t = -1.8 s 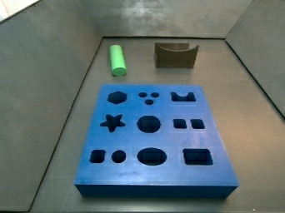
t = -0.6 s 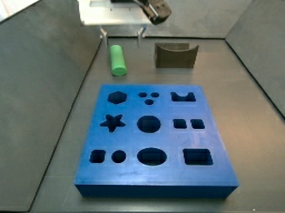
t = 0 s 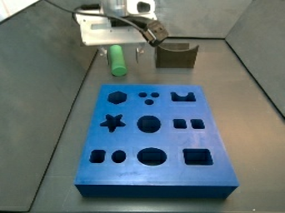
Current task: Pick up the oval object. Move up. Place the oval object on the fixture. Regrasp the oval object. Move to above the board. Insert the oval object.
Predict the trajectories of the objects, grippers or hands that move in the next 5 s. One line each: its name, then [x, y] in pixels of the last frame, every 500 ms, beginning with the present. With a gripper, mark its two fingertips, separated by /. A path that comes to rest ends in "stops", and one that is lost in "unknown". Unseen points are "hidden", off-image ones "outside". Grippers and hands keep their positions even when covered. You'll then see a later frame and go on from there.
green oval peg: [118, 60] [122, 60] [123, 59] [124, 58] [125, 50] [123, 35] [123, 20] [121, 1] [132, 7] [146, 6] [160, 5]
gripper: [137, 63]/[111, 65] [130, 68]/[118, 69] [131, 67]/[119, 68] [131, 66]/[120, 67] [133, 59]/[121, 60] [132, 45]/[120, 46] [132, 28]/[118, 29] [131, 8]/[116, 10] [141, 16]/[127, 16] [154, 19]/[140, 19] [165, 20]/[152, 20]

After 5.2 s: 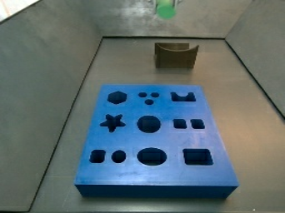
green oval peg: [165, 5] [177, 1] [179, 7] [177, 10] [178, 17] [176, 33] [174, 47] stops
gripper: [173, 13]/[159, 14] [184, 9]/[170, 10] [191, 9]/[176, 10] [191, 8]/[176, 8] [190, 13]/[175, 12] [186, 36]/[173, 35] [194, 42]/[165, 41] [200, 20]/[168, 19] [196, 7]/[163, 5] [176, 8]/[142, 7] [156, 24]/[124, 22]

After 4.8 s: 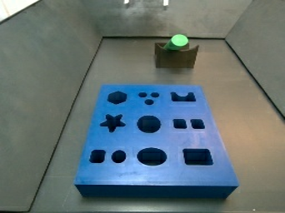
gripper: [165, 8]/[132, 7] [153, 44]/[125, 39] [152, 50]/[128, 39] [149, 51]/[132, 34] [147, 52]/[138, 29] [142, 52]/[142, 23] [139, 51]/[142, 22] [139, 51]/[141, 22] [147, 51]/[147, 21] [160, 51]/[160, 22] [170, 52]/[171, 22]

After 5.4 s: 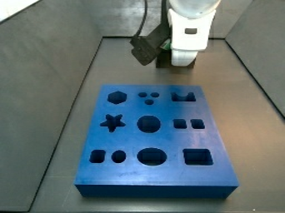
green oval peg: [174, 47] [175, 29] [176, 11] [178, 2] [168, 0] [155, 0] [133, 0] [126, 0] [130, 0] [138, 0] [138, 17]
gripper: [176, 52]/[177, 23] [178, 38]/[178, 24] [179, 15]/outside outside outside outside outside outside outside outside outside

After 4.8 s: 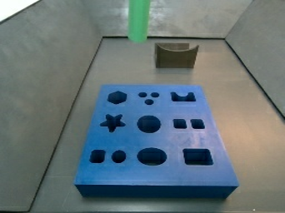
green oval peg: [139, 4] [138, 33] [136, 54] [127, 60] [120, 64] [125, 68] [143, 69] [157, 85] [162, 103] [160, 108] [158, 113]
gripper: outside outside [160, 13]/[124, 10] [153, 22]/[120, 15] [143, 35]/[118, 24] [140, 44]/[125, 30] [159, 42]/[151, 29] [173, 70]/[166, 54] [178, 87]/[171, 71] [170, 99]/[164, 81] [171, 103]/[165, 86]

